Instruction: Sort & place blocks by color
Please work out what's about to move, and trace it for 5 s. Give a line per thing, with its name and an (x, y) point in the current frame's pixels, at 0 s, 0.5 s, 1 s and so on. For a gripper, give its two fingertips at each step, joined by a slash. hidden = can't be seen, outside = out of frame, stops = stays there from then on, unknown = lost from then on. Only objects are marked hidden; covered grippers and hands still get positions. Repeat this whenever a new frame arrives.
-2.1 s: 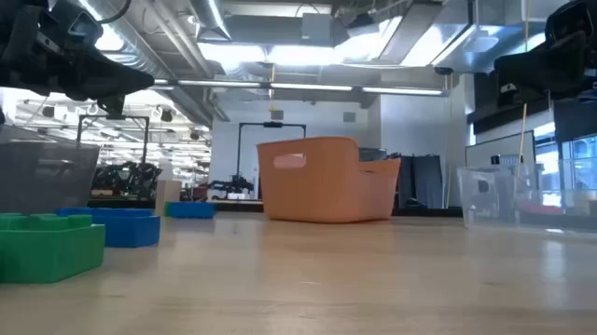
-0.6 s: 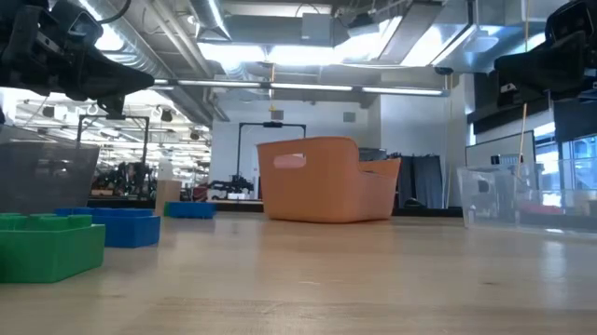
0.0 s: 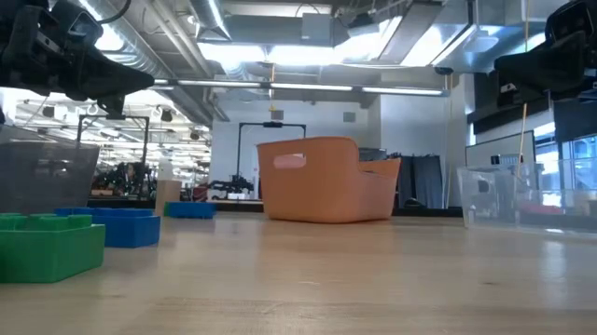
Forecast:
robot's left gripper: (151, 81)/(151, 81) (151, 81)/(151, 81) (151, 81)/(151, 81) (151, 81)/(151, 81) (151, 81)/(151, 81) (151, 81)/(151, 81) (151, 81)/(151, 81) (156, 81)/(156, 81) (175, 76)/(180, 64) (166, 147)/(189, 145) (166, 170)/(185, 175)

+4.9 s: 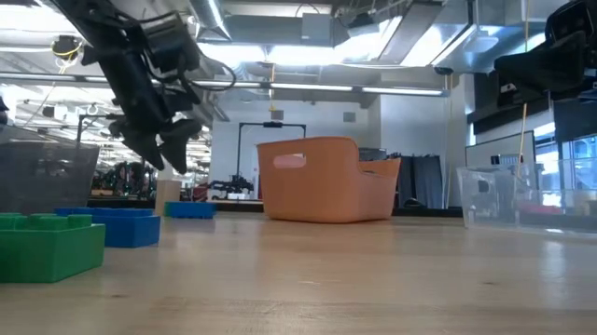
wooden block: (168, 198) (168, 198) (168, 198) (166, 190) (115, 155) (52, 115) (2, 87) hidden hidden hidden hidden
robot's left gripper: (166, 169)/(185, 174) (166, 180)/(181, 183) (167, 194)/(180, 197) (168, 192)/(174, 193) (187, 115)/(191, 110) (113, 51)/(102, 35) outside outside outside (147, 34)/(125, 11) (241, 44)/(231, 26)

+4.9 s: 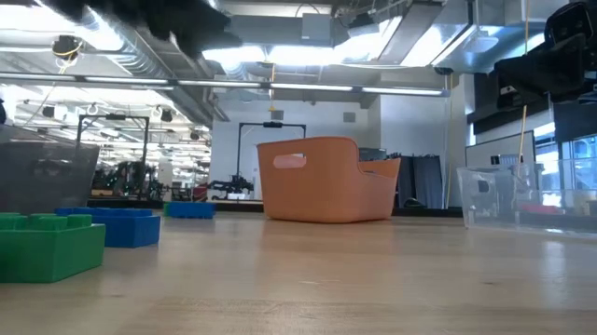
wooden arch block: hidden hidden hidden hidden hidden hidden hidden hidden hidden (338, 53) (301, 60)
robot's left gripper: (243, 42)/(232, 24) (222, 44)/(211, 24) (221, 52)/(212, 34) (221, 54)/(214, 37) (221, 55)/(214, 38) (221, 58)/(216, 44) (221, 57)/(216, 43) (221, 57)/(216, 43) (219, 50)/(213, 31) (216, 37)/(202, 14) (242, 58)/(238, 36)
robot's right gripper: (497, 68)/(495, 69) (501, 16)/(499, 18) outside (561, 18)/(560, 56) outside outside outside outside outside (375, 45)/(370, 53) (276, 59)/(275, 63)

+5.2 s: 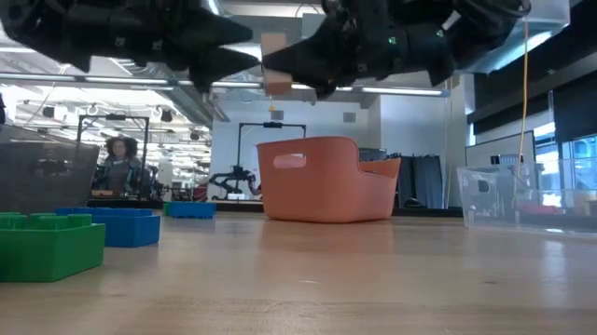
wooden arch block: (276, 64) (276, 63) (275, 61) (275, 62) (275, 63) (274, 63) (270, 60) (260, 63) (182, 45) (63, 50) (23, 32)
robot's left gripper: (263, 56)/(256, 33) (280, 70)/(279, 51) (283, 64)/(281, 43) (282, 63)/(281, 51) (282, 62)/(281, 56) (277, 59)/(276, 53) (276, 56)/(276, 51) (262, 63)/(262, 59) (180, 41)/(177, 36) (59, 41)/(50, 34) (13, 16)/(1, 7)
robot's right gripper: (265, 63)/(264, 67) (264, 60)/(263, 63) (263, 61)/(263, 64) (263, 58)/(263, 61) (263, 58)/(263, 64) (262, 57)/(262, 64) (262, 50)/(262, 64) (302, 36)/(297, 61) (356, 44)/(349, 66) (360, 28)/(352, 55) (360, 28)/(352, 55)

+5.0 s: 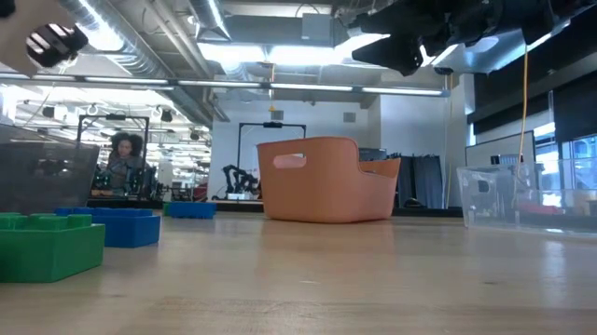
wooden arch block: (23, 32) (3, 68) (30, 113) (43, 127) hidden hidden hidden hidden hidden hidden hidden
robot's left gripper: (13, 16)/(1, 7) outside (15, 130)/(4, 130) (19, 137)/(10, 137) (14, 136)/(1, 136) (33, 138)/(0, 138) (64, 98)/(32, 90) (140, 40)/(114, 25) (148, 34)/(105, 5) outside outside
robot's right gripper: (360, 28)/(352, 55) (360, 29)/(352, 55) (360, 29)/(352, 55) (359, 31)/(351, 55) (357, 32)/(352, 57) (356, 30)/(351, 55) (356, 26)/(350, 51) (356, 25)/(350, 51) (358, 20)/(352, 46) (361, 13)/(354, 41) outside/(357, 30)

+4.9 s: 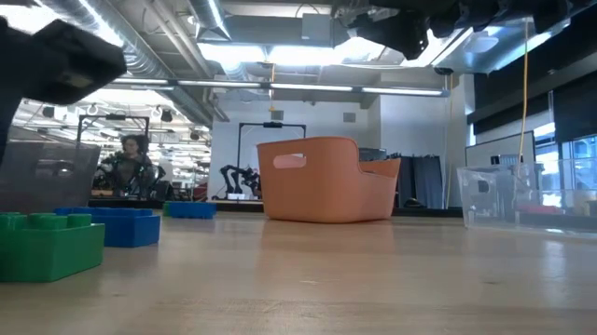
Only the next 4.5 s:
wooden block: hidden hidden hidden hidden (235, 8) (233, 10) (232, 10) (230, 7) (232, 12) (141, 32)
robot's left gripper: outside outside outside outside (253, 7)/outside (242, 8)/outside (242, 10)/outside (240, 1)/outside (242, 9)/outside (166, 50)/(152, 43)

